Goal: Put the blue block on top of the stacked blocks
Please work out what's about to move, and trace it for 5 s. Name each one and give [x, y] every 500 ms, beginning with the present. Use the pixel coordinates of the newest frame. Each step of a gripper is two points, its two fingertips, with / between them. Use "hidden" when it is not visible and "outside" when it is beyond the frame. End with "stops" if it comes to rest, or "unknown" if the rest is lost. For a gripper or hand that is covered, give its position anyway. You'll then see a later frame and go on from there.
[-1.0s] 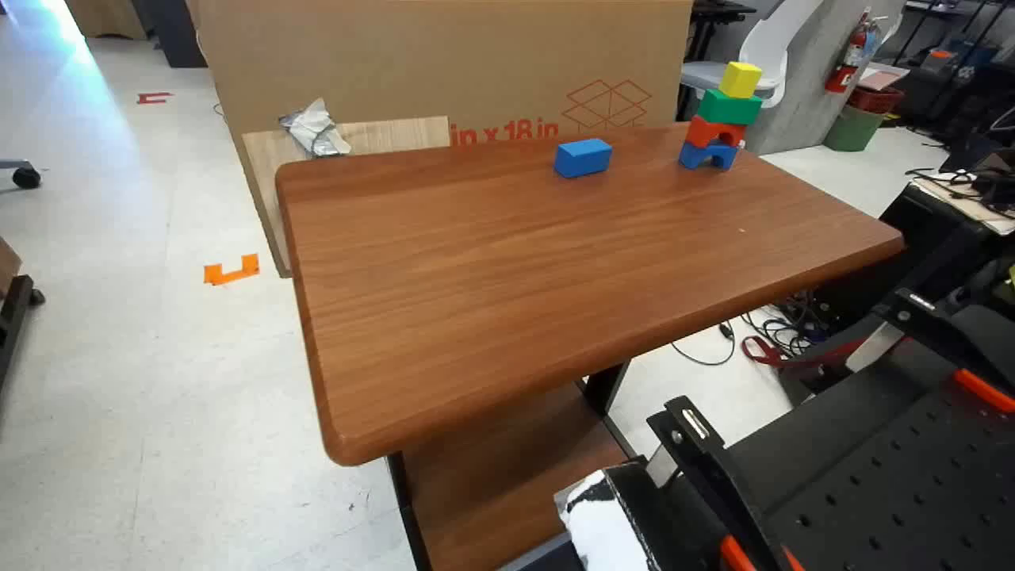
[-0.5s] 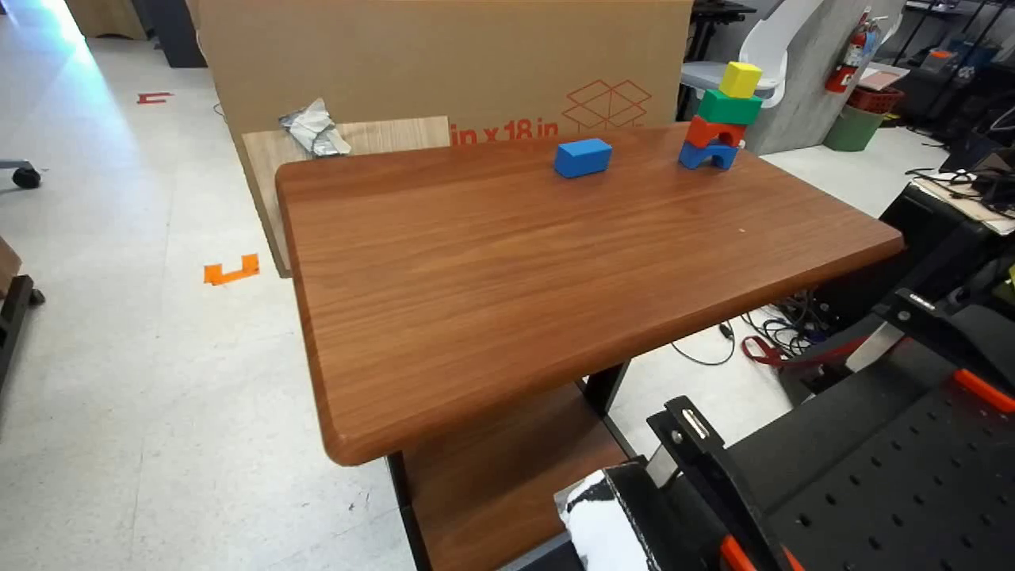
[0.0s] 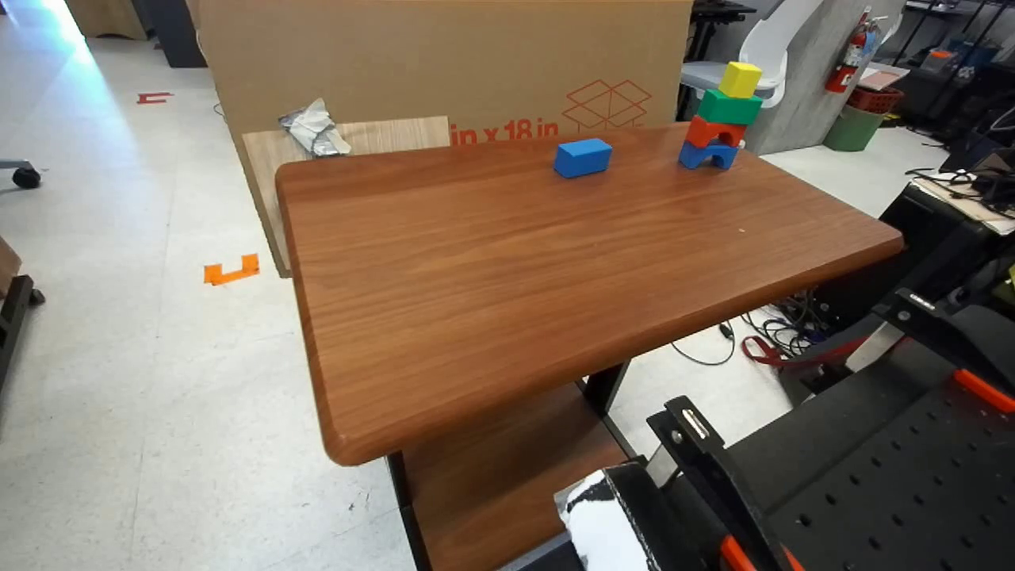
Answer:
gripper: outside outside outside outside [711, 12]/[631, 10] [683, 76]/[611, 80] [670, 110]/[607, 122] [645, 129]/[585, 144] [626, 140]/[569, 159] [625, 151]/[573, 173] [611, 157]/[574, 172]

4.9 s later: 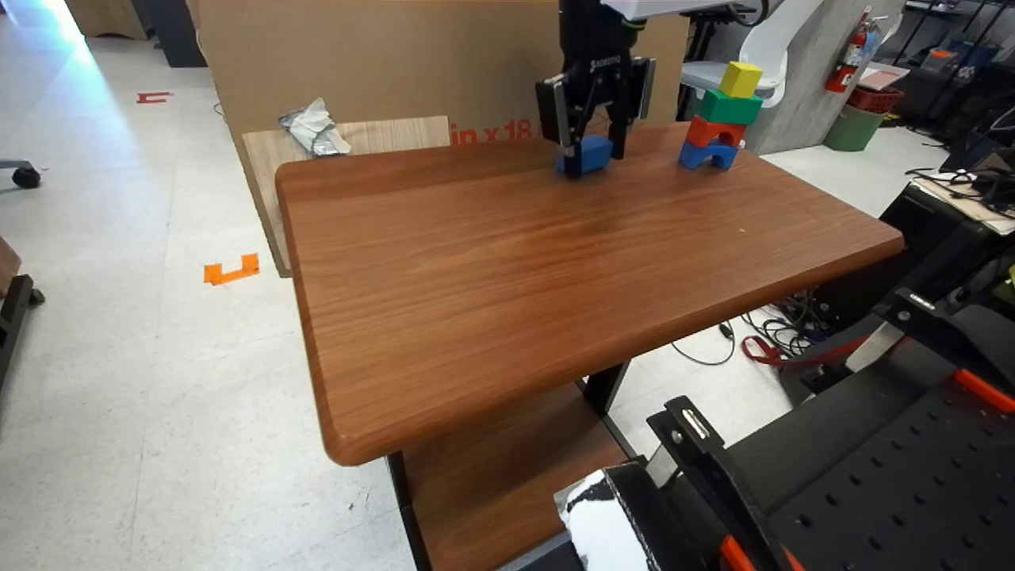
blue rectangular block: [585, 155] [584, 124] [616, 35] [663, 13] [713, 3] [752, 4] [777, 11] [783, 23] [763, 40] [755, 41] [751, 45]
gripper: [613, 160]/[575, 176] [612, 133]/[573, 147] [644, 52]/[595, 53] [696, 13]/[641, 5] [748, 9]/outside [782, 17]/[723, 5] [816, 31]/[758, 21] [815, 40]/[757, 32] [790, 56]/[734, 50] [783, 58]/[726, 52] [779, 65]/[721, 62]

